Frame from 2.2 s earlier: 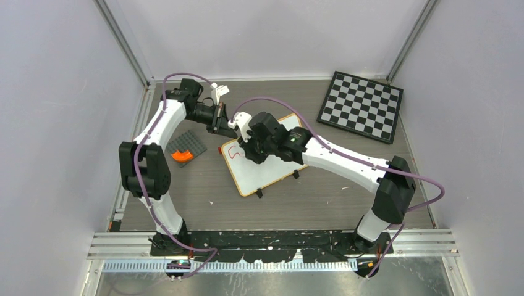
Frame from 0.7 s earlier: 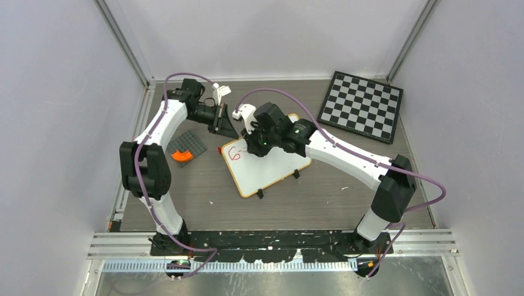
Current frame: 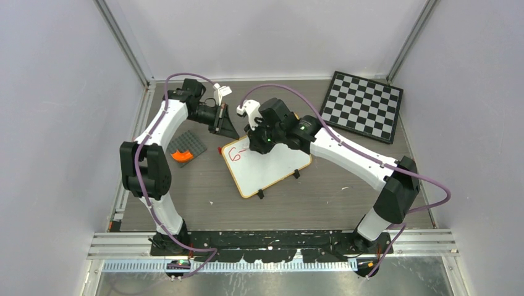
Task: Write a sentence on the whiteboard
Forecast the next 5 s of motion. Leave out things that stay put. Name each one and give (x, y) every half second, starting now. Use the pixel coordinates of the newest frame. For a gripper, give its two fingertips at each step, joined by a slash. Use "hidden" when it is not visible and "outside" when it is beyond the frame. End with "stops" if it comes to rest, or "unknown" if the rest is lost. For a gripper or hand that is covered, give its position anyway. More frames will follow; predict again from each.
red-tipped white marker: (253, 147) (253, 151) (254, 156) (257, 153) (260, 157) (263, 162) (263, 163) (267, 157) (265, 149) (262, 146) (260, 148)
robot's left gripper: (240, 137)/(240, 137) (240, 138)/(240, 138) (239, 138)/(240, 138) (244, 138)/(244, 138) (251, 138)/(254, 138) (257, 137)/(258, 137) (260, 135)/(261, 135) (239, 130)/(245, 131) (226, 140)/(233, 140) (233, 140)/(239, 140) (243, 141)/(246, 141)
robot's right gripper: (252, 147)/(254, 145) (251, 146)/(252, 145) (254, 156)/(255, 154) (257, 151)/(258, 149) (261, 156)/(262, 154) (262, 161)/(263, 159) (263, 163)/(264, 161) (267, 156)/(268, 154) (267, 144)/(268, 142) (261, 144)/(262, 142) (261, 148)/(263, 147)

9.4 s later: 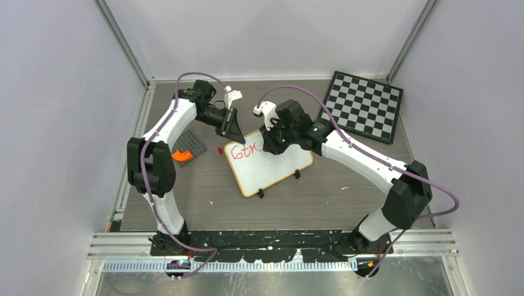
red-tipped white marker: (265, 149) (265, 147) (264, 146) (264, 144) (267, 144) (269, 145) (270, 145) (270, 142) (272, 145) (274, 143) (275, 139)
robot's right gripper: (266, 147)/(268, 146) (269, 144)/(271, 143) (267, 142)/(269, 140) (264, 143)/(265, 141) (268, 140)/(270, 138) (270, 144)/(272, 142) (270, 143)/(271, 141) (271, 139)/(273, 138) (272, 144)/(274, 142) (274, 143)/(275, 141) (276, 140)/(277, 138)

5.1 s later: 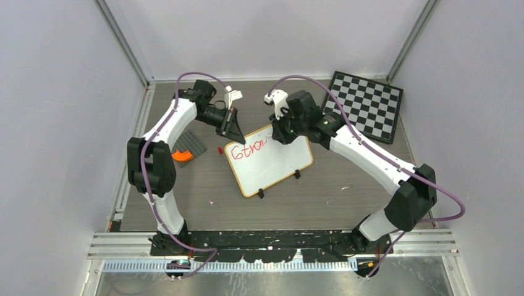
red-tipped white marker: (275, 137) (273, 142) (273, 145) (275, 138) (276, 141) (275, 148) (273, 149) (278, 143) (281, 140) stops
robot's right gripper: (275, 136)/(277, 135) (272, 140)/(274, 138) (274, 144)/(275, 143) (276, 137)/(278, 136) (275, 136)/(277, 135) (277, 148)/(278, 147) (268, 148)/(270, 146) (284, 138)/(286, 136) (285, 142)/(287, 141) (283, 138)/(284, 137) (276, 143)/(278, 141)

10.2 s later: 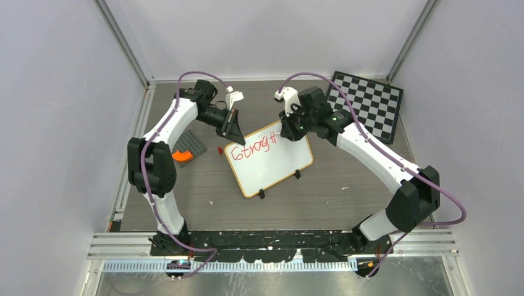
robot's right gripper: (283, 134)/(285, 132) (284, 132)/(286, 131) (285, 138)/(287, 137) (285, 146)/(287, 144) (289, 137)/(291, 136) stops

